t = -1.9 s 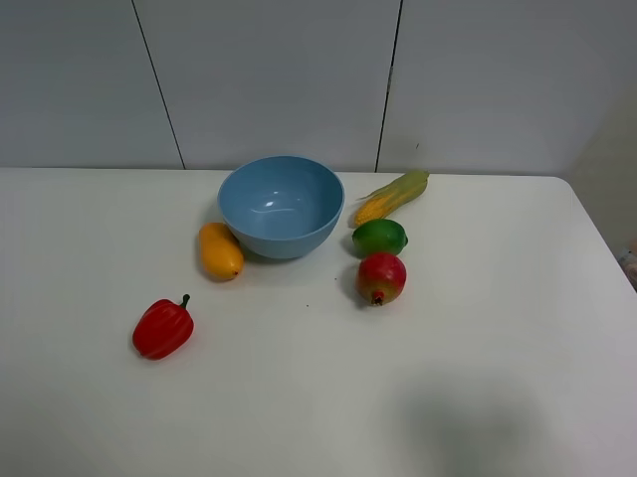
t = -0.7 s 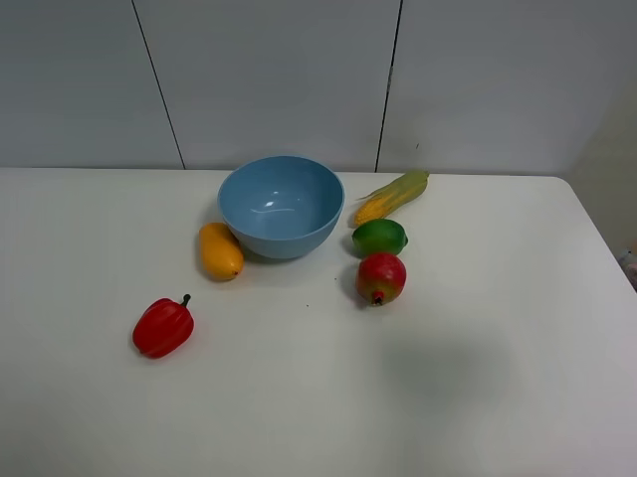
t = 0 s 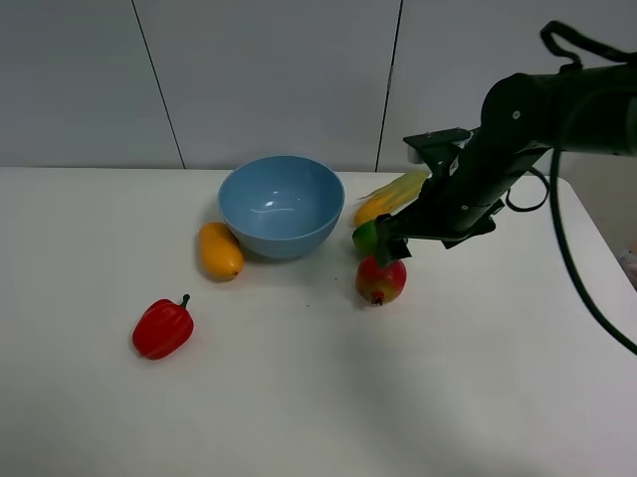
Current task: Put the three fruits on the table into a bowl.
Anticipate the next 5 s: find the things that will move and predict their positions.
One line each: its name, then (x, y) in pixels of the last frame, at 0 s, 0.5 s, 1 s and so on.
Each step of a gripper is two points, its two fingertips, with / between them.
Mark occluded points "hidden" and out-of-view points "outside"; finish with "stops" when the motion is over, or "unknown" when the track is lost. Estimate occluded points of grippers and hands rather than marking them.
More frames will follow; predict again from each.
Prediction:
red pomegranate: (381, 278) (381, 278) (377, 269) (343, 163) (320, 127) (309, 167) (298, 207) (286, 211) (274, 212) (280, 209) (279, 208)
green lime: (380, 238) (380, 238) (380, 238) (380, 238) (380, 238) (380, 238) (380, 238) (380, 239) (380, 239) (379, 238) (368, 166)
right gripper: (382, 263)/(383, 229) (355, 288)/(376, 259) (354, 279)/(375, 255) (316, 170)/(339, 148) (304, 128)/(324, 105) (318, 157)/(331, 132) (333, 185)/(338, 159) (343, 211)/(353, 186) (353, 237)/(369, 213) (358, 249)/(377, 225) (342, 172)/(364, 151)

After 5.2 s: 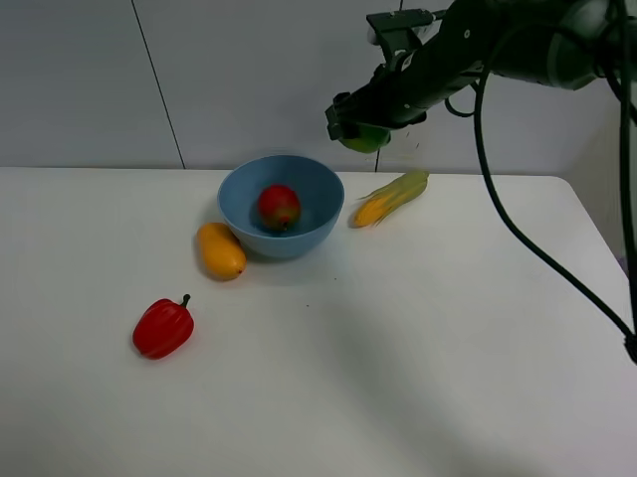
red pomegranate: (279, 208) (278, 208) (277, 208) (304, 205) stops
green lime: (363, 131) (311, 155) (258, 179) (272, 222) (265, 220) stops
right gripper: (334, 135)/(357, 116) (303, 120)/(316, 94) (271, 104)/(276, 71) outside outside outside outside outside outside outside outside

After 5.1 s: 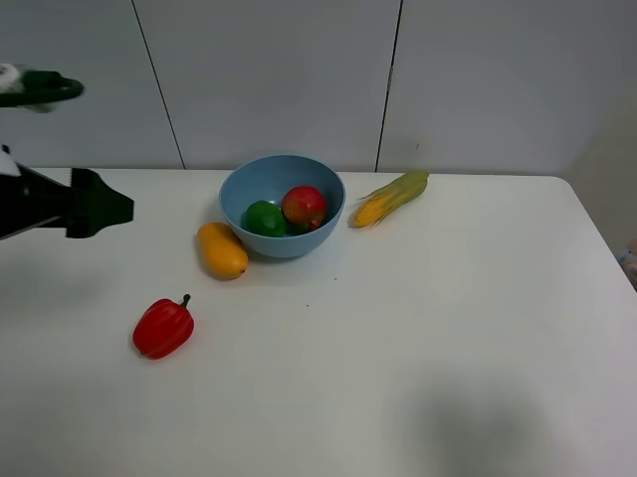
red pomegranate: (304, 209) (304, 209) (304, 209) (304, 208) (314, 202) (324, 195) stops
green lime: (265, 220) (265, 220) (265, 220) (265, 219) (276, 212) (286, 207) stops
orange mango: (223, 250) (223, 250) (223, 250) (223, 250) (228, 248) (226, 249) (224, 249) (206, 195) (230, 141) (284, 155) (296, 171)
blue bowl: (283, 206) (283, 206) (283, 206) (283, 205) (293, 199) (303, 194) stops
left gripper: (131, 216)/(132, 204) (217, 250)/(210, 223) (232, 241)/(225, 216) (234, 242)/(228, 219) (242, 230)/(237, 206) (254, 238)/(247, 215) (249, 254)/(237, 232) (230, 202)/(214, 182) (257, 150)/(241, 130) (307, 166)/(295, 144) (319, 141)/(315, 118)

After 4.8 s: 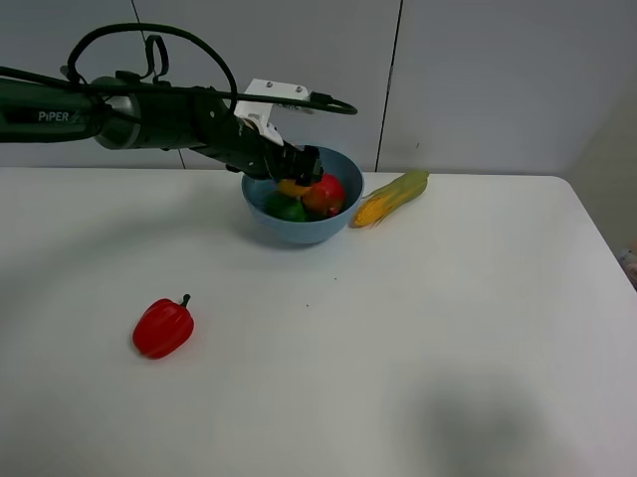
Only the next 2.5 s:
left gripper: (317, 182)/(309, 158) (321, 100)/(320, 78) outside outside outside outside

